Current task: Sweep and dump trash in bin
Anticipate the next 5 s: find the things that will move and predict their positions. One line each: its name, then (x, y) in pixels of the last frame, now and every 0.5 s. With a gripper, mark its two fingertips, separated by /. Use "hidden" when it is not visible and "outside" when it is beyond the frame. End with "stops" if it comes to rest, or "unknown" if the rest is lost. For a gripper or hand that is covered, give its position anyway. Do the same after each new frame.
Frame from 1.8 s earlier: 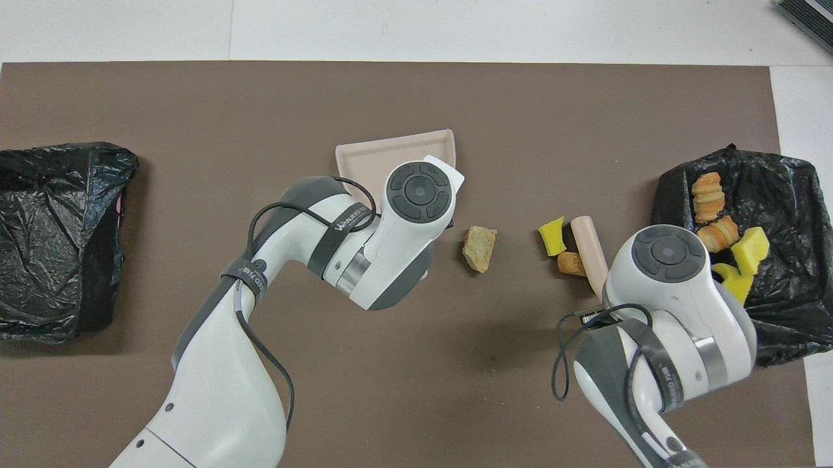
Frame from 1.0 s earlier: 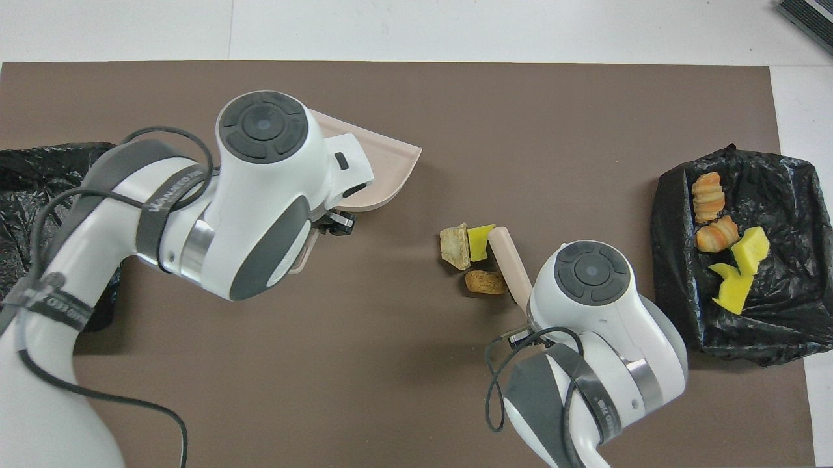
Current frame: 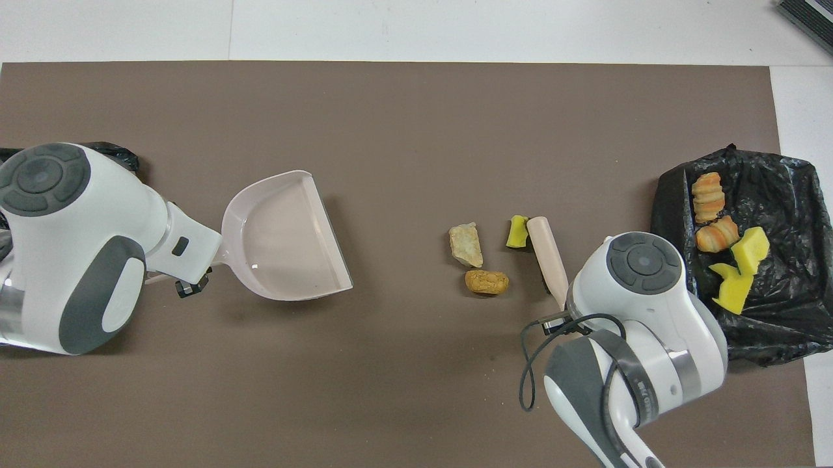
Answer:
beige dustpan: (264, 241) (313, 258) (336, 273) (337, 271) (337, 270) (335, 270) (333, 266) (310, 237) (233, 203) (129, 192) (31, 207)
beige hand brush: (562, 286) (568, 267) (589, 263) (533, 278) (474, 291) (414, 301) (392, 306) (424, 321) (417, 368) (399, 388) (396, 392)
yellow-green sponge piece: (518, 231) (524, 229) (523, 229) (491, 238) (448, 247) (388, 258) (368, 270) (350, 239) (270, 196) (166, 172) (55, 185)
pale bread chunk: (466, 244) (466, 244) (465, 244) (455, 245) (430, 250) (373, 257) (354, 245) (327, 216) (237, 177) (128, 161) hidden
brown nugget: (487, 281) (487, 281) (485, 281) (471, 283) (444, 288) (379, 291) (326, 272) (302, 244) (223, 216) (123, 205) (30, 224)
robot's left gripper: (205, 268)/(200, 251) (261, 282)/(257, 265) (287, 299)/(281, 283) (287, 298)/(282, 283) (288, 298)/(282, 282) (286, 297)/(280, 282) (286, 297)/(280, 282) (275, 281)/(266, 268) (192, 260)/(177, 248) (90, 250)/(71, 242) outside
robot's right gripper: (580, 323)/(567, 326) (585, 309)/(570, 312) (611, 300)/(597, 302) (548, 316)/(535, 318) (487, 328)/(474, 329) (418, 344)/(405, 345) (396, 351)/(382, 352) (442, 371)/(427, 372) (438, 422)/(424, 423) (409, 436)/(396, 438) (415, 433)/(389, 436)

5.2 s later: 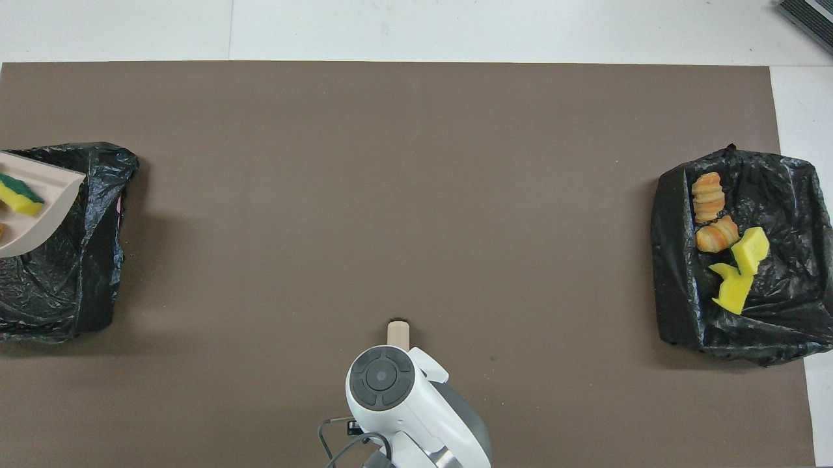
beige dustpan: (0, 214) (0, 244) (0, 255) (0, 270) hidden (0, 179) (115, 178) (272, 184) (362, 192) (391, 200) (396, 195)
yellow-green sponge piece: (17, 194) hidden (0, 247) (54, 273) stops
pale bread chunk: hidden hidden (0, 221) (17, 222) (16, 222) (16, 222) (16, 222) hidden (16, 222) stops
brown nugget: (0, 234) hidden hidden (13, 254) (2, 268) (4, 265) (5, 264) hidden (5, 264) stops
robot's left gripper: outside outside outside outside outside outside (52, 226)/(32, 212) (250, 238)/(231, 231) (370, 240)/(352, 239) (397, 248)/(380, 247) (403, 238)/(386, 238)
robot's right gripper: (420, 430)/(382, 434) (435, 400)/(381, 404) (483, 362)/(422, 365) (608, 285)/(543, 300) (715, 240)/(645, 258) (809, 211)/(734, 227) (797, 227)/(724, 225) stops

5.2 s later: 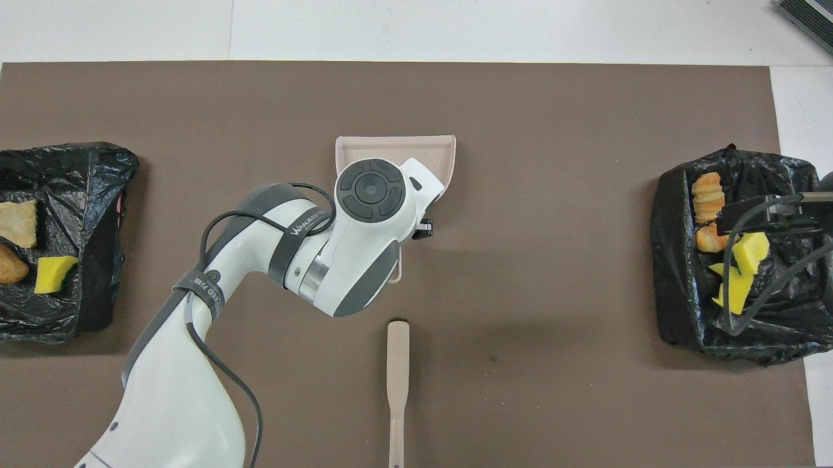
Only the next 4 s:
robot's left gripper: (402, 234)/(386, 234) (401, 233)/(384, 233) (407, 229)/(360, 231) (316, 204)/(261, 213) (198, 226)/(136, 230) (123, 233)/(56, 235) (62, 244)/outside (21, 252)/outside (29, 251)/outside

